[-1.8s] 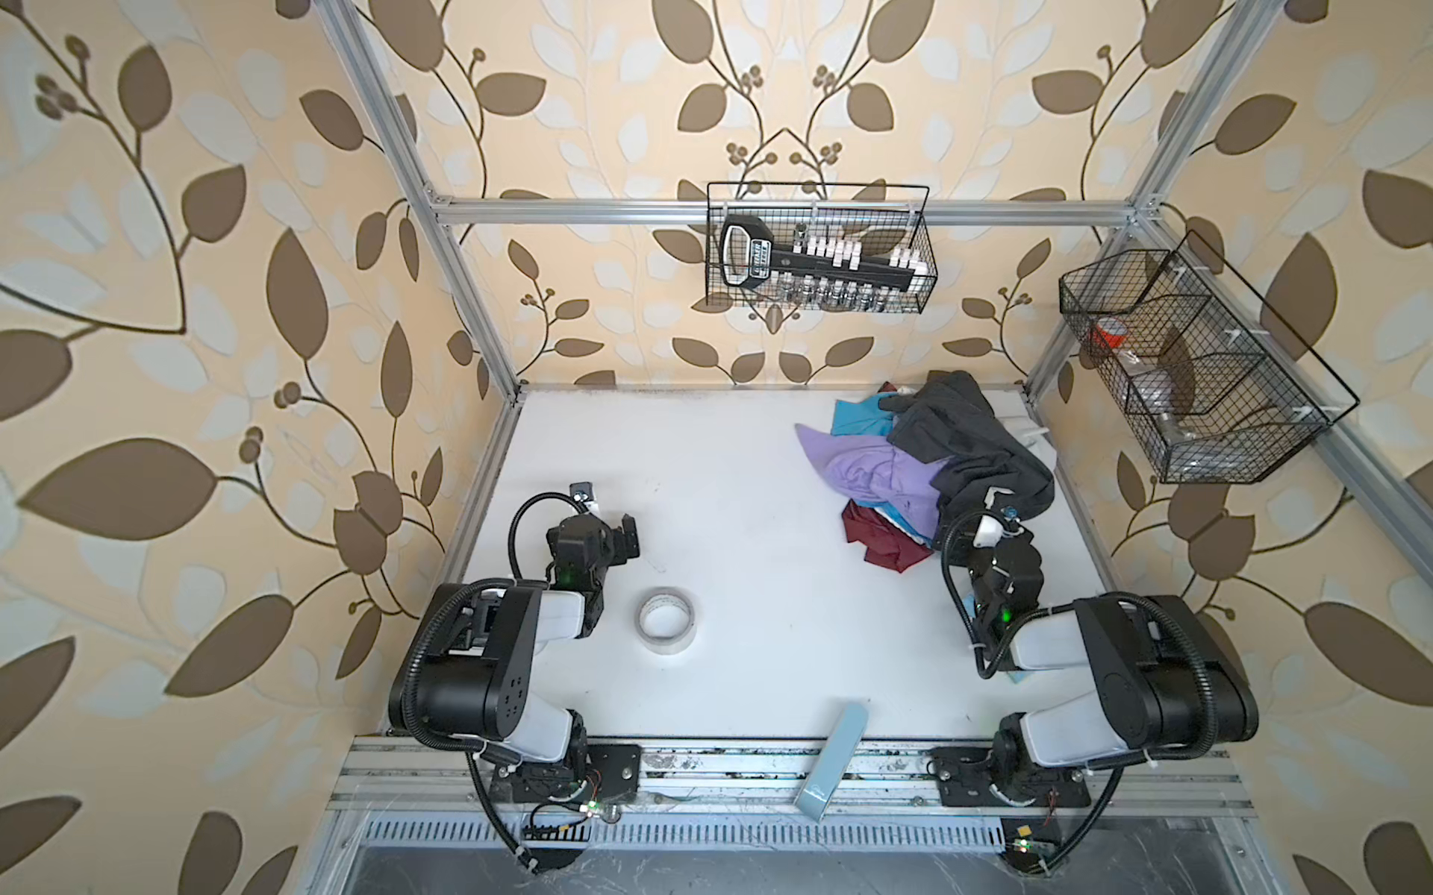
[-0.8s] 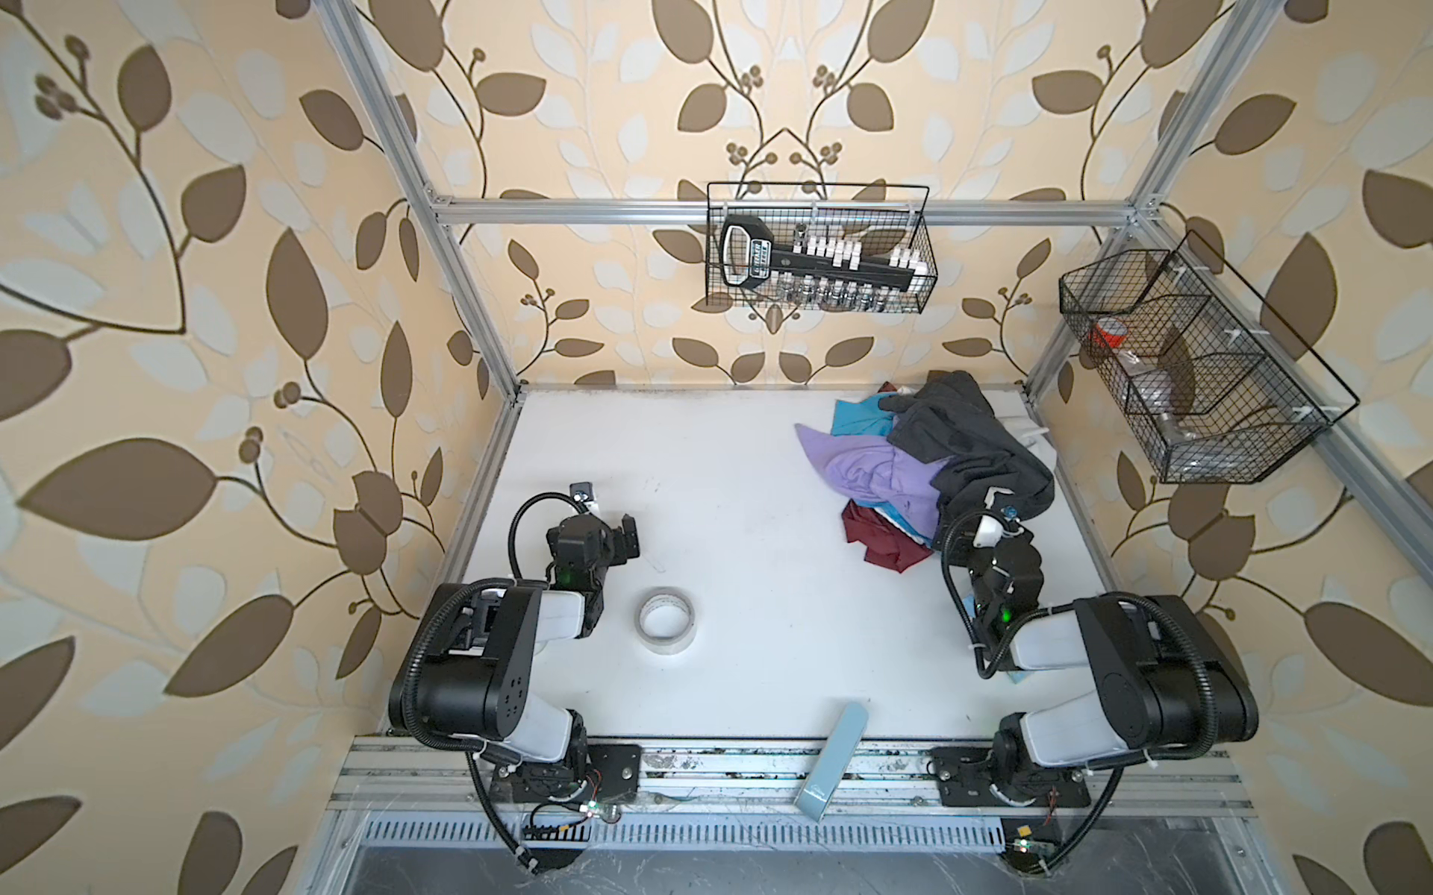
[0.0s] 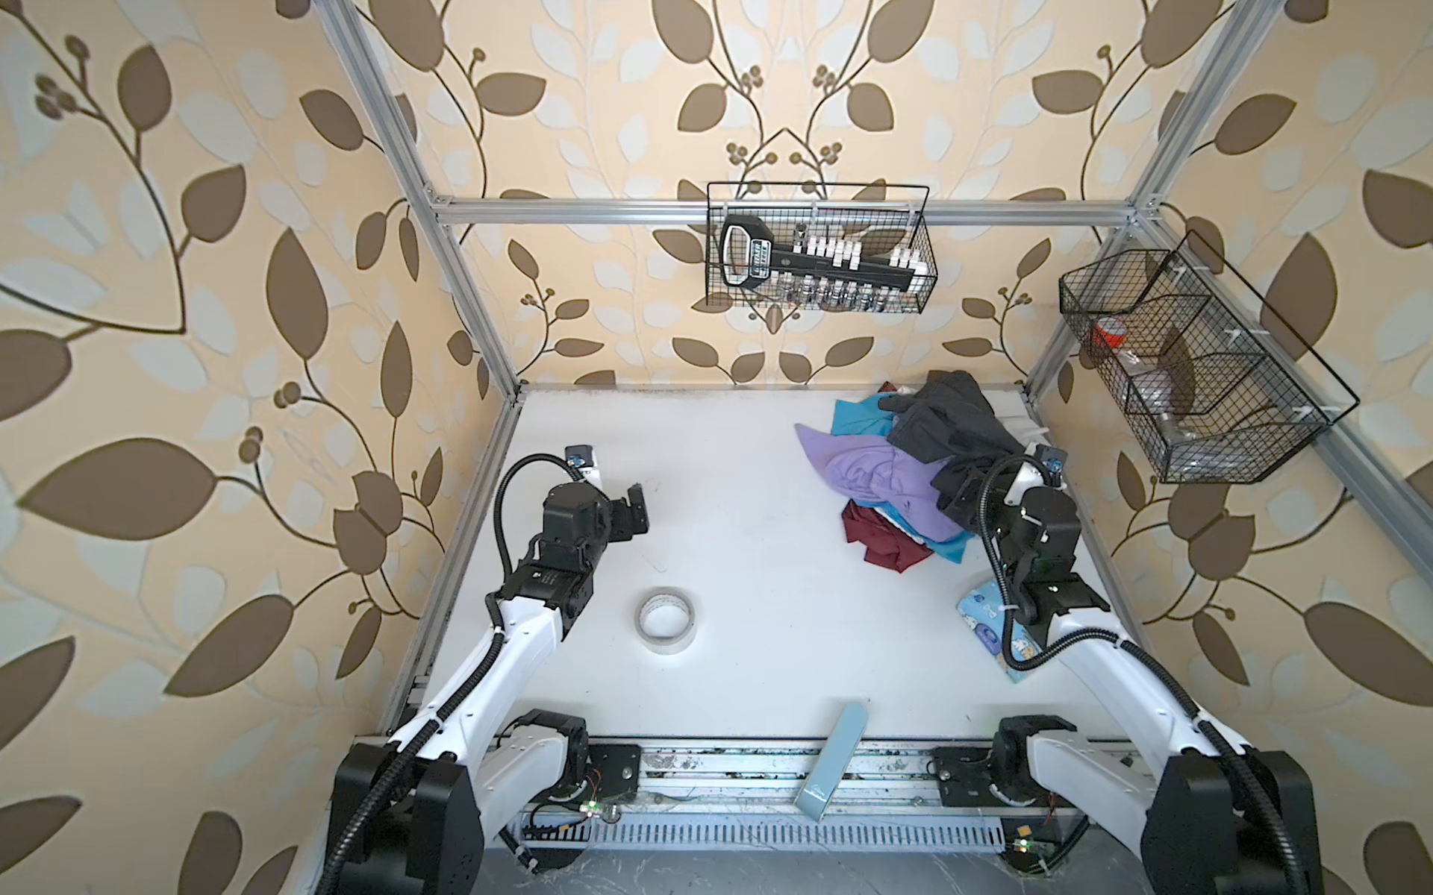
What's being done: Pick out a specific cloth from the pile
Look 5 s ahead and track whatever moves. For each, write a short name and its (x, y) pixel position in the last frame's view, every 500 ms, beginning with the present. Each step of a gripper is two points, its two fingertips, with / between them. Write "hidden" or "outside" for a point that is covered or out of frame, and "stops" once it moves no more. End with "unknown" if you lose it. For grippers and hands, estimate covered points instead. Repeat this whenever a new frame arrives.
purple cloth: (878, 472) (878, 472) (878, 472) (878, 472) (878, 472) (878, 470) (884, 462) (890, 450) (895, 428) (900, 404) (900, 359)
left gripper: (569, 490)/(636, 486) (673, 505)/(718, 527) (706, 515)/(739, 543) stops
right gripper: (985, 490)/(1052, 488) (888, 464)/(944, 458) (855, 465)/(904, 459) (861, 469)/(891, 464) (871, 467)/(884, 464) (890, 444)/(899, 442) (914, 403)/(923, 401) (929, 357)/(938, 355) (934, 313)/(944, 310) (938, 267)/(949, 265) (941, 181)/(952, 177)

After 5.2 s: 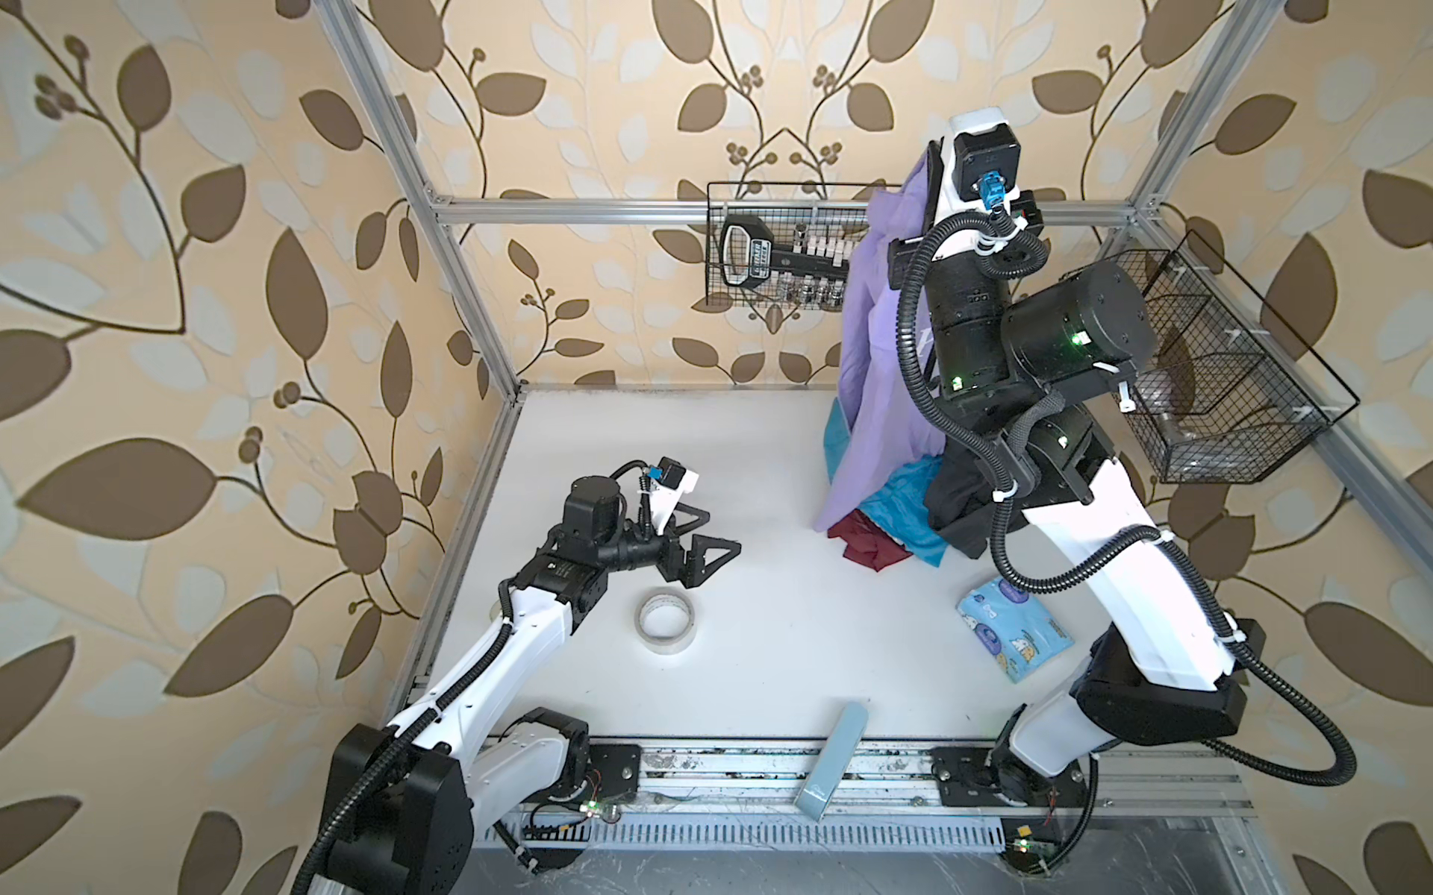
purple cloth: (893, 349) (846, 347) (799, 403) (724, 414) (704, 452) (713, 492) (714, 520) (716, 529) (697, 501) (667, 479) (663, 475)
right gripper: (931, 145)/(943, 141) (938, 69)/(956, 63) (819, 107)/(835, 100) (692, 197)/(703, 193) (695, 269)/(704, 265) (708, 381)/(717, 377) (710, 472)/(717, 467) (708, 530)/(713, 535) (677, 512)/(681, 518) (652, 479)/(659, 485) (651, 467)/(670, 495)

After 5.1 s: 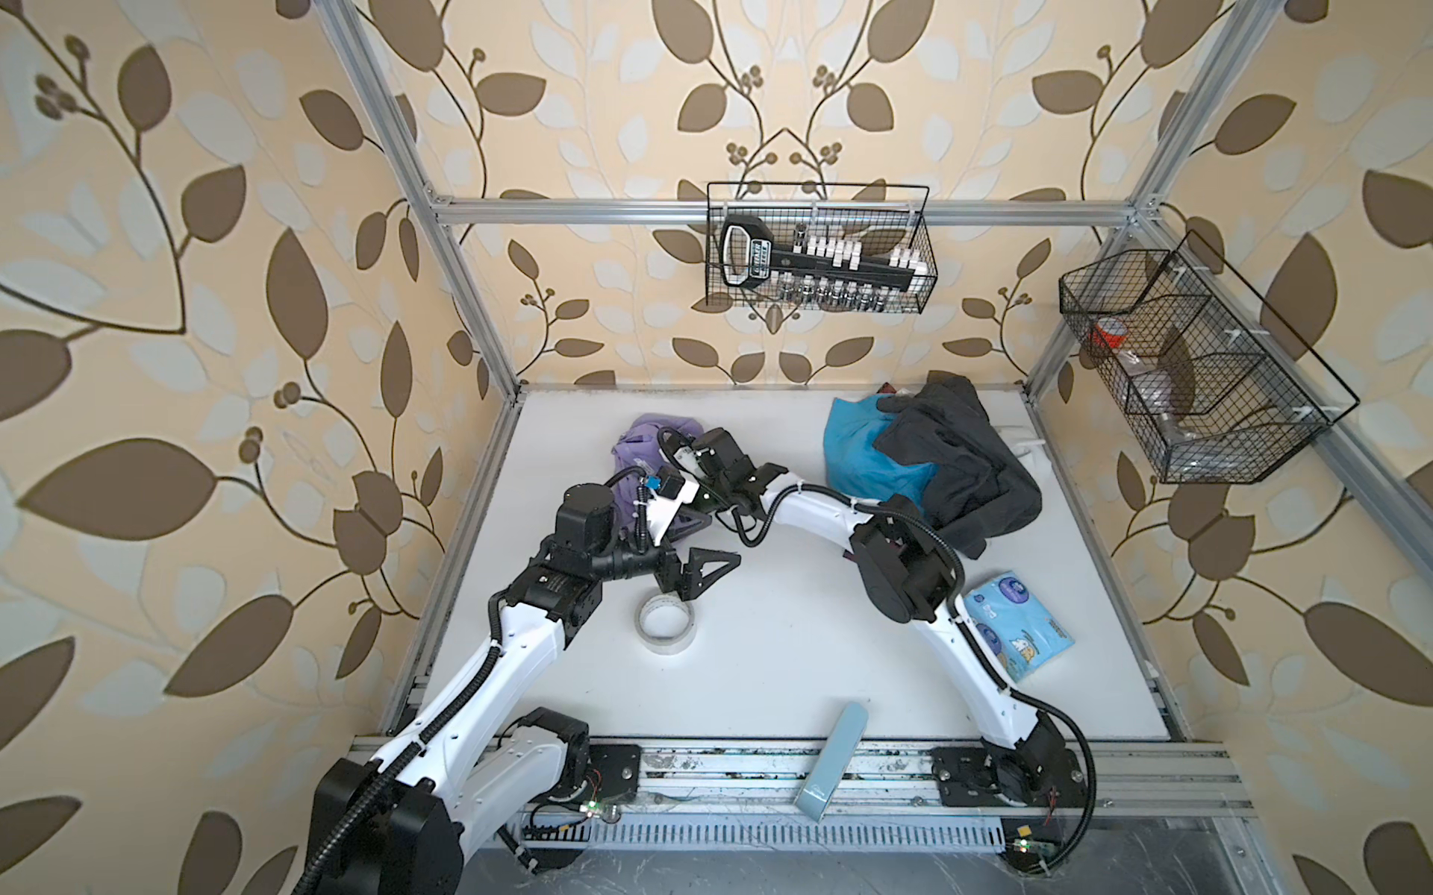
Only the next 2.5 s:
left gripper: (710, 521)/(741, 557) (712, 521)/(743, 563) (631, 512)/(690, 529) (581, 521)/(648, 525) (573, 525)/(640, 526) (568, 524)/(635, 522)
right gripper: (652, 465)/(672, 497) (704, 484)/(743, 472) (870, 497)/(927, 492) (939, 517)/(1004, 515) (949, 528)/(1014, 526) (951, 532)/(1016, 530)

